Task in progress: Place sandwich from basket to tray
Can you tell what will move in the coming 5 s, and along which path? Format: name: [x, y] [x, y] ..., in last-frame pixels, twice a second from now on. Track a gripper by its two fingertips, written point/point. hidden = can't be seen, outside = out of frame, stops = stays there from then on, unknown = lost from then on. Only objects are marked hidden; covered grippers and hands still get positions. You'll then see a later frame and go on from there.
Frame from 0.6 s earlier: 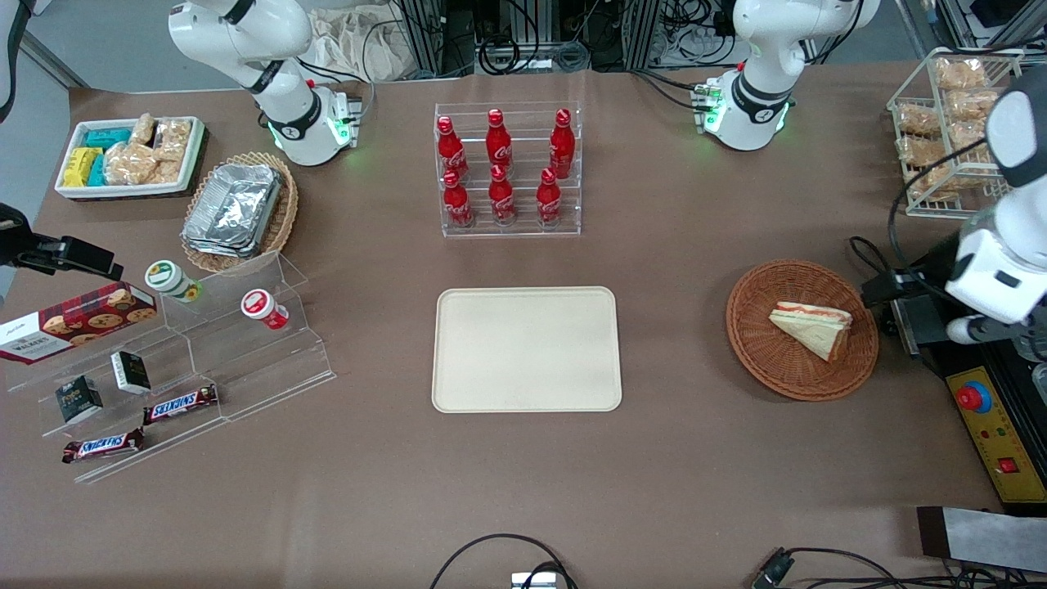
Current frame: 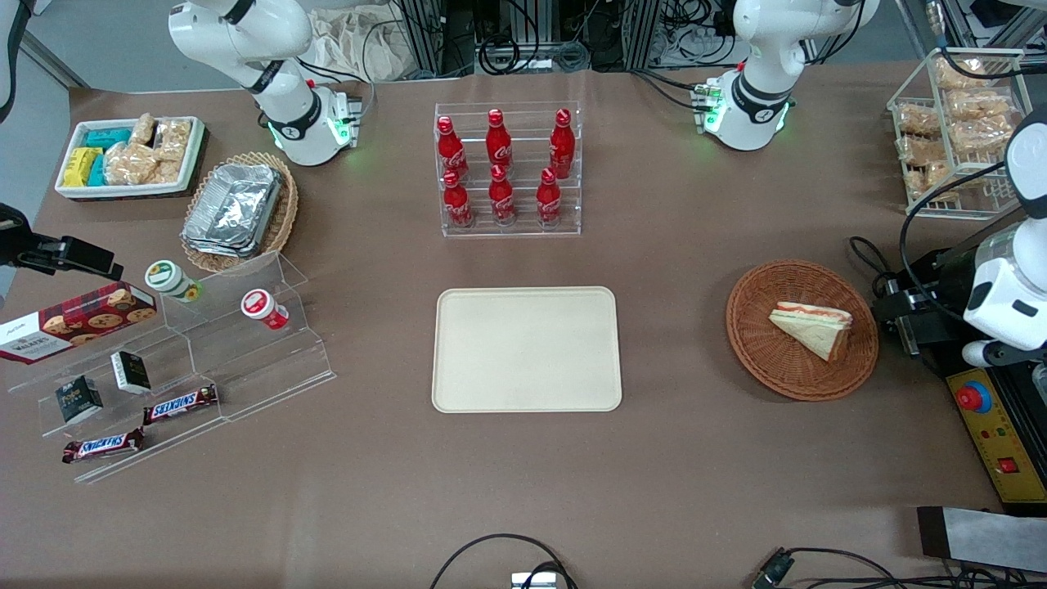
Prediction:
wrapped triangular sandwich: [813, 329] [813, 329] [813, 329] [812, 328] [810, 327] [846, 316] [821, 298] hidden hidden hidden hidden
gripper: [877, 313]/[935, 299] [862, 327]/[904, 297] [832, 347]/[863, 319] [818, 343]/[847, 316] [817, 338]/[834, 323] [856, 324]/[866, 318] [851, 298]/[863, 294] [694, 315]/[705, 315] [604, 344]/[613, 345] [585, 347]/[595, 347] [591, 337]/[625, 333]

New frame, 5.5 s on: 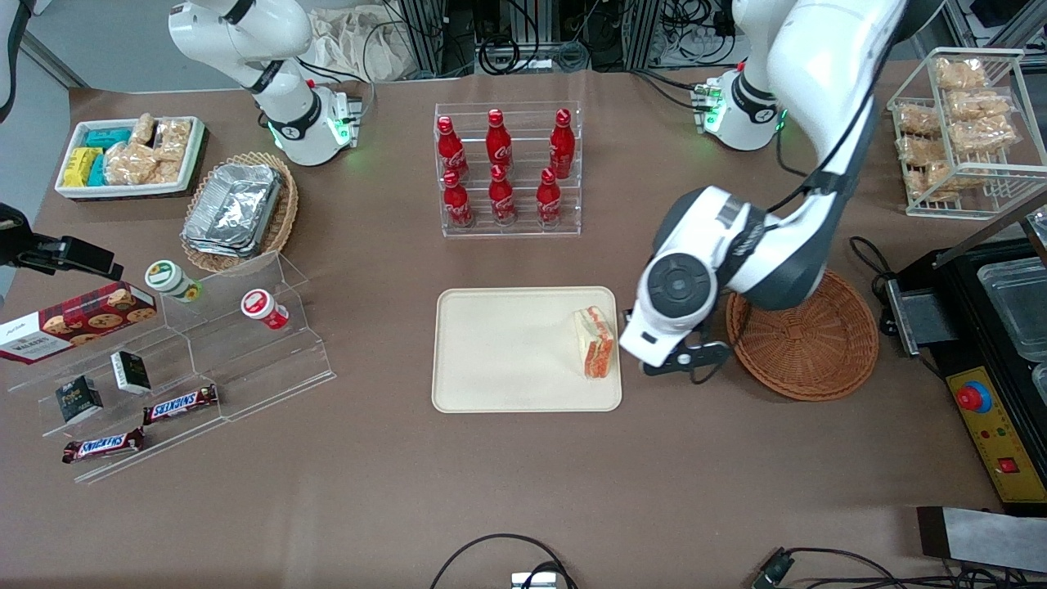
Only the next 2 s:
gripper: [642, 321]/[691, 310] [717, 317]/[770, 303] [776, 311]/[831, 300] [781, 296]/[837, 284] [811, 269]/[871, 258]

